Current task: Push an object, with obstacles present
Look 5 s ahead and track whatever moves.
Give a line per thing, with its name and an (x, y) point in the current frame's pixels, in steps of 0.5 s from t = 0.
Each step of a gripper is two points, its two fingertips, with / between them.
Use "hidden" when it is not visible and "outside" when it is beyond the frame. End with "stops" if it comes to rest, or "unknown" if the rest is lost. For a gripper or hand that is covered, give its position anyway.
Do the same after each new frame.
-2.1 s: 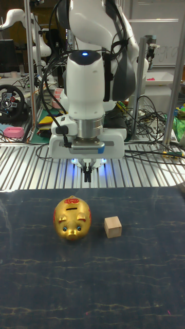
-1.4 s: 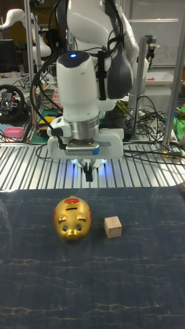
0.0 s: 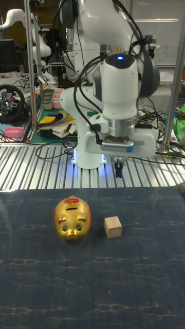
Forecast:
robot gripper: (117, 177)/(121, 177) (116, 179)/(119, 180) (115, 182)/(118, 182) (115, 181)/(118, 182) (115, 181)/(118, 182) (117, 181)/(120, 182) (119, 181)/(122, 182) (118, 187)/(121, 187) (118, 193)/(120, 194) (115, 199)/(118, 200) (113, 205)/(116, 206)

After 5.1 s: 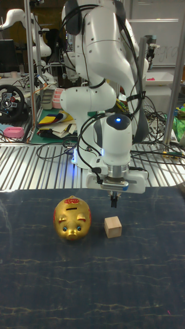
wooden cube: (113, 227) (113, 227) (113, 227) (113, 227) (113, 228) (114, 229) (114, 230) stops
robot gripper: (112, 207)/(115, 207) (112, 210)/(115, 211) (112, 214)/(115, 214) (112, 216)/(114, 217) (111, 218)/(114, 219) (111, 220)/(114, 221) (112, 219)/(114, 221) (114, 216)/(117, 217) (114, 216)/(116, 217) (113, 217)/(115, 218) (112, 218)/(115, 220)

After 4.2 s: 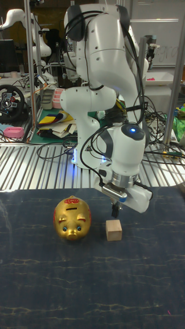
wooden cube: (114, 230) (114, 231) (114, 232) (114, 232) (114, 232) (114, 232) (114, 232) (114, 235) (114, 237) (113, 242) (110, 250)
robot gripper: (113, 216)/(116, 217) (112, 218)/(115, 219) (112, 219)/(114, 220) (112, 219)/(114, 220) (112, 218)/(115, 220) (113, 218)/(116, 219) (113, 219)/(116, 220) (114, 222)/(116, 223) (114, 226)/(117, 227) (114, 231)/(117, 233) (112, 239)/(115, 240)

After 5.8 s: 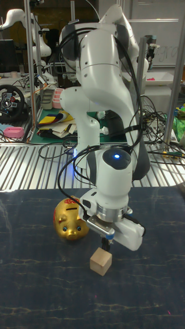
wooden cube: (101, 261) (101, 261) (101, 261) (101, 261) (101, 261) (101, 261) (100, 261) (99, 260) (98, 260) (95, 259) (92, 258)
robot gripper: (104, 250)/(107, 252) (107, 251)/(110, 253) (111, 252)/(114, 254) (113, 254)/(116, 255) (112, 257)/(116, 258) (112, 260)/(115, 262) (111, 262)/(114, 263) (109, 263)/(113, 264) (108, 263)/(111, 264) (105, 261)/(108, 261) (102, 259)/(105, 259)

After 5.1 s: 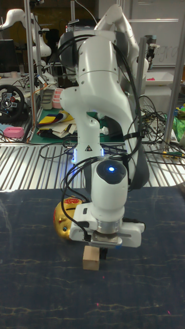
wooden cube: (91, 258) (83, 258) (74, 258) (69, 259) (64, 259) (59, 259) (53, 260) (48, 260) stops
robot gripper: (101, 258)/(105, 259) (93, 258)/(96, 258) (84, 258)/(88, 258) (78, 258)/(82, 258) (74, 258)/(77, 258) (67, 257)/(71, 257) (61, 255)/(64, 255) (54, 254)/(58, 254) (56, 256)/(60, 256) (59, 259)/(63, 259) (61, 262)/(65, 262)

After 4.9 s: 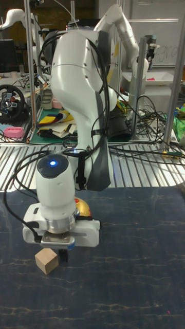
wooden cube: (47, 260) (47, 260) (46, 259) (43, 257) (41, 255) (40, 250) (39, 248) (39, 248) (38, 247) (37, 246) (33, 241)
robot gripper: (62, 261)/(66, 261) (58, 265)/(61, 265) (53, 267)/(57, 267) (49, 266)/(52, 265) (44, 265)/(48, 264) (45, 258)/(49, 257) (45, 255)/(49, 254) (45, 254)/(49, 254) (44, 255)/(47, 255) (40, 254)/(44, 254) (33, 250)/(36, 250)

